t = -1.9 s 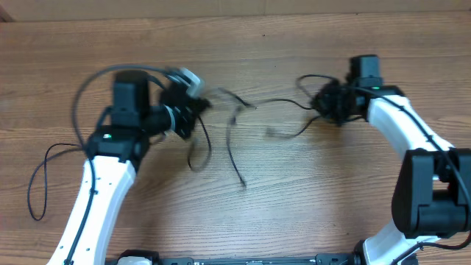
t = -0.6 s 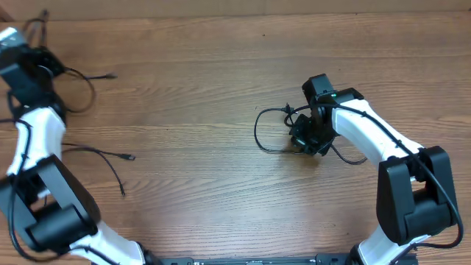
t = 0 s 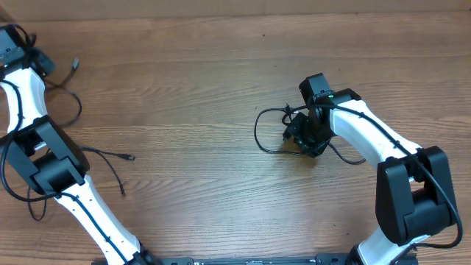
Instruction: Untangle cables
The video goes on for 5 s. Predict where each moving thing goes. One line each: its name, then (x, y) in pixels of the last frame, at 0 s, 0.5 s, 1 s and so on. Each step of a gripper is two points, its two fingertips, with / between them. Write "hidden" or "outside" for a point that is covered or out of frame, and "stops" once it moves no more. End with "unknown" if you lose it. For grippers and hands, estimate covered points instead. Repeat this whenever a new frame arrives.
black USB cable: (313, 135) (313, 135) (313, 135) (313, 135) (313, 135) (313, 135) (313, 135) (313, 135) (314, 135) (301, 109) (207, 74)
robot's left gripper: (19, 68)/(28, 62) (13, 66)/(40, 41) (75, 49)/(99, 26) (168, 48)/(196, 43) (249, 78)/(284, 91) (301, 108)/(322, 140) (314, 125)/(327, 154) (309, 130)/(321, 156) (316, 137)/(319, 145) (294, 119)/(294, 119) (213, 76)/(214, 76)
robot's right gripper: (287, 140)/(302, 151) (283, 136)/(305, 153) (279, 131)/(298, 142) (318, 97)/(348, 116) (378, 113)/(409, 144) (415, 121)/(444, 159) (416, 122)/(445, 160) (416, 123)/(445, 161) (416, 124)/(445, 162) (414, 125)/(444, 163) (412, 124)/(441, 161)

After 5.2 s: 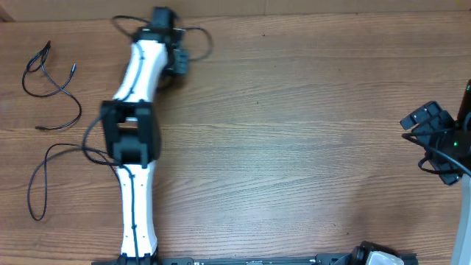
black USB cable: (169, 60) (129, 69) (127, 73) stops
robot's left gripper: (173, 68)/(173, 68) (132, 66)/(132, 66) (119, 71)/(143, 66) (83, 36)/(125, 26) (72, 53)/(120, 40) (80, 48)/(128, 33) (107, 51)/(151, 40) (108, 125)/(150, 112) (114, 157)/(154, 142) (129, 189)/(167, 177) (133, 190)/(170, 181)

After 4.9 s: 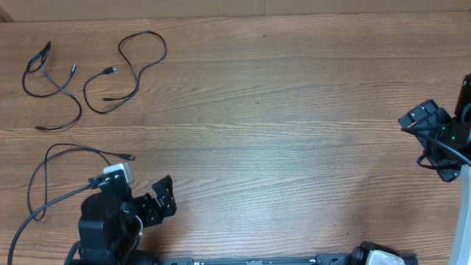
robot's left gripper: (133, 189)/(171, 179) (130, 194)/(167, 187) (131, 159)/(170, 159) (127, 157)/(167, 156) stops
robot's right gripper: (408, 123)/(437, 159) (408, 123)/(437, 159) (408, 123)/(437, 159) (408, 123)/(437, 159) (408, 123)/(437, 159) (408, 123)/(437, 159) (408, 123)/(437, 159) (410, 106)/(438, 141) (393, 141)/(423, 167) (402, 170)/(429, 186) (371, 144)/(397, 154)

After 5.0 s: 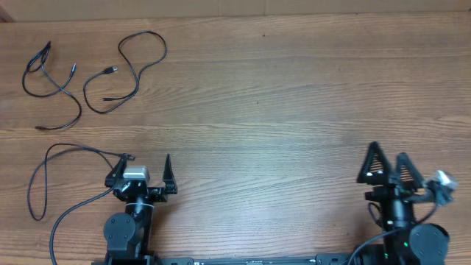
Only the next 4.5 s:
robot's right gripper: (371, 144)/(397, 154) (362, 139)/(386, 148) (350, 143)/(383, 149) (334, 150)/(374, 145) stops

